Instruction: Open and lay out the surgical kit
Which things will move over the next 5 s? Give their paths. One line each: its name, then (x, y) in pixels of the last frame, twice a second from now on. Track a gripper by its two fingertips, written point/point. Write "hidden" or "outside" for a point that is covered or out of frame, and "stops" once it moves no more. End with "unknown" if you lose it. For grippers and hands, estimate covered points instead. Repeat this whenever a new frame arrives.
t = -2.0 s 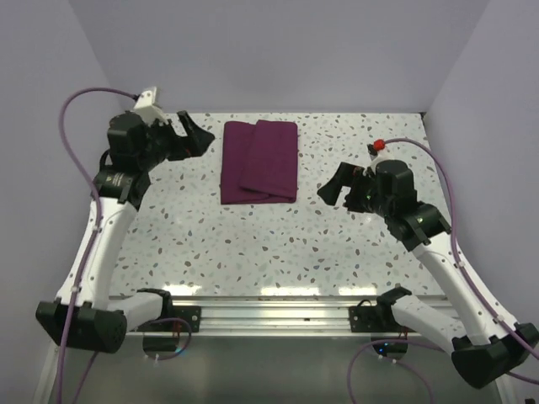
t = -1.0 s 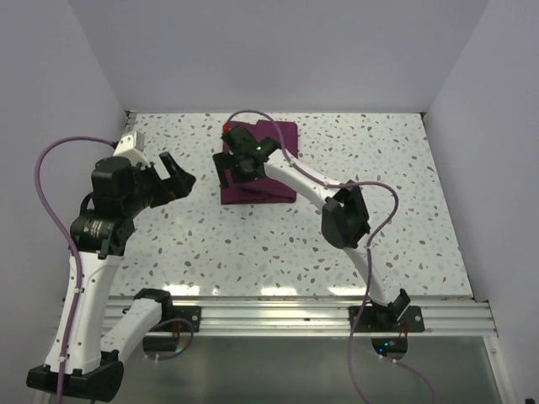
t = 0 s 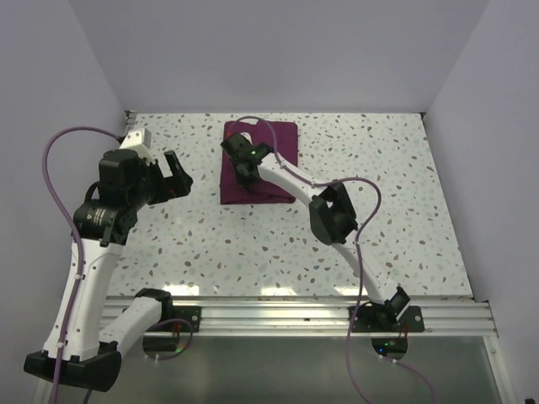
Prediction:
purple cloth wrap: (259, 162) (268, 165) (286, 167) (286, 167) (286, 167) (278, 168) (264, 168) stops
robot's left gripper: (160, 185)/(190, 179) (189, 160)/(219, 159) (252, 182)/(278, 192) (254, 189)/(270, 196) (258, 193)/(260, 193) (204, 155)/(205, 155) (167, 190)/(196, 184) (162, 211)/(191, 202) (163, 217)/(192, 207) stops
robot's right gripper: (248, 183)/(248, 183) (317, 147)/(317, 147) (346, 183)/(375, 188) (357, 179)/(389, 185) (359, 180)/(391, 186) (338, 161)/(369, 165) (328, 137)/(354, 143) (326, 138)/(346, 145) (329, 132)/(343, 138) (339, 136)/(340, 136) (341, 136)/(341, 136)

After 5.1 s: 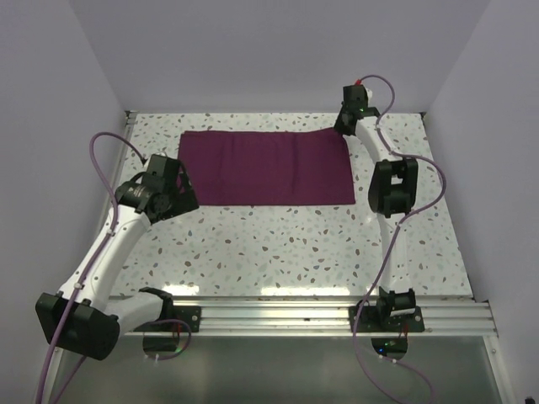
robot's left gripper: (162, 216)/(191, 207) (161, 215)/(191, 207) (163, 211)/(193, 204) (167, 205)/(196, 197) (169, 206)/(198, 196) stops
robot's right gripper: (340, 131)/(340, 131) (338, 141)/(338, 141) (324, 153)/(330, 155) (311, 147)/(329, 150) (320, 138)/(338, 142) (322, 138)/(340, 143) (325, 140)/(341, 143) (323, 150)/(337, 152) (320, 146)/(334, 148) (321, 152)/(328, 153) (320, 153)/(330, 154)

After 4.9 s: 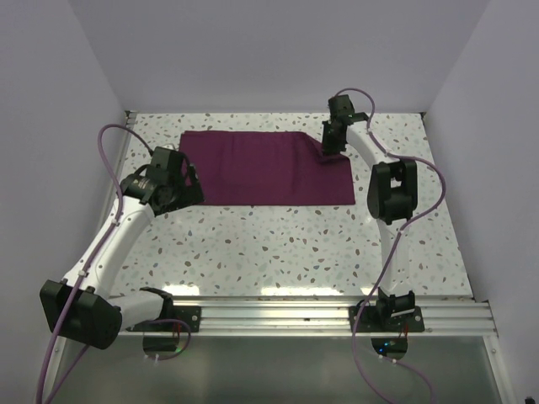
robot's left gripper: (170, 208)/(199, 199) (171, 208)/(199, 199) (169, 211)/(198, 202) (168, 212)/(197, 203) (168, 212)/(197, 203) (168, 212)/(197, 204) (168, 214)/(197, 205) (170, 210)/(199, 202) (170, 207)/(199, 199) (172, 213)/(200, 204) (166, 220)/(196, 211)
robot's right gripper: (324, 154)/(326, 154) (307, 150)/(328, 149) (311, 156)/(329, 154) (317, 157)/(330, 156) (320, 155)/(329, 154) (322, 160)/(326, 159) (323, 160)/(323, 160) (331, 125)/(354, 124) (329, 138)/(354, 140) (311, 146)/(335, 148) (313, 146)/(336, 147)

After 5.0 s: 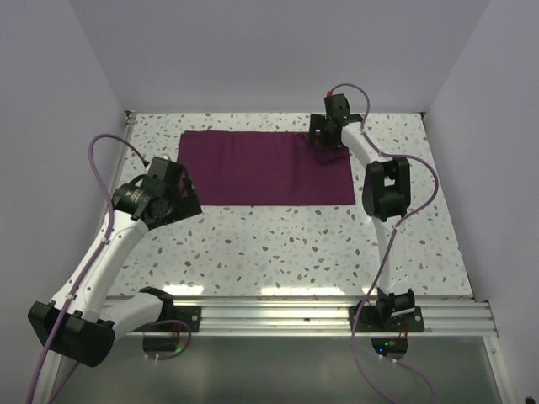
purple cloth wrap: (264, 168) (264, 168) (264, 168) (264, 168) (264, 168) (264, 168) (264, 168) (261, 194) (262, 217) stops
robot's left gripper: (166, 221)/(195, 211) (167, 220)/(197, 211) (169, 224)/(198, 215) (166, 226)/(195, 216) (164, 231)/(194, 223) (163, 229)/(194, 221) (169, 197)/(200, 191) (155, 160)/(189, 148) (147, 188)/(179, 173) (170, 223)/(201, 215) (223, 154)/(237, 154)
robot's right gripper: (314, 144)/(337, 146) (315, 139)/(339, 141) (305, 151)/(330, 150) (312, 160)/(330, 159) (324, 161)/(324, 161) (328, 163)/(328, 163) (331, 152)/(331, 152) (353, 241)/(353, 241) (350, 262)/(380, 266) (333, 244)/(364, 247) (303, 202)/(333, 202)

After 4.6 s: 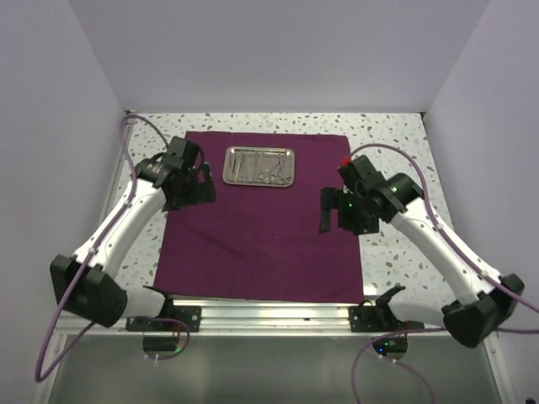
thin steel tweezers: (233, 166) (233, 166) (233, 166) (233, 166) (233, 166) (232, 166) (236, 187) (245, 223) (242, 259) stops
robot's left gripper: (181, 207)/(211, 201) (231, 152)/(240, 151) (231, 153)/(239, 153) (230, 157)/(238, 157) (231, 163)/(238, 163) (232, 162)/(235, 162) (231, 161)/(231, 161) (246, 216)/(246, 216) (233, 242)/(261, 238) (229, 161)/(245, 160) (233, 149)/(244, 149)
robot's right gripper: (321, 230)/(353, 232) (304, 202)/(334, 202) (311, 195)/(341, 194) (317, 194)/(346, 193) (319, 197)/(348, 196) (319, 197)/(348, 196) (312, 192)/(340, 191) (308, 204)/(335, 204) (315, 214)/(342, 214) (321, 210)/(349, 212) (324, 213)/(353, 215)

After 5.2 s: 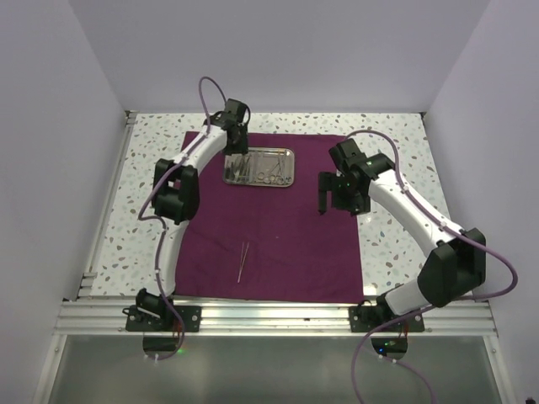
flat pointed steel tweezers: (241, 167) (238, 167) (236, 167) (234, 187) (244, 228) (255, 257) stops
robot's left gripper: (232, 154)/(243, 154) (235, 157)/(243, 157) (238, 156)/(238, 156) (228, 156)/(228, 156) (251, 235)/(251, 235) (251, 241)/(263, 240) (242, 166)/(259, 164) (243, 147)/(256, 147) (241, 159)/(251, 159) (242, 163)/(242, 163) (234, 170)/(234, 170)
robot's right gripper: (322, 212)/(351, 214) (321, 213)/(349, 214) (321, 211)/(348, 212) (314, 205)/(342, 206) (316, 217)/(343, 218) (319, 224)/(346, 224) (321, 217)/(348, 217) (323, 218)/(350, 219) (322, 215)/(350, 216) (322, 215)/(350, 216) (313, 205)/(340, 206)

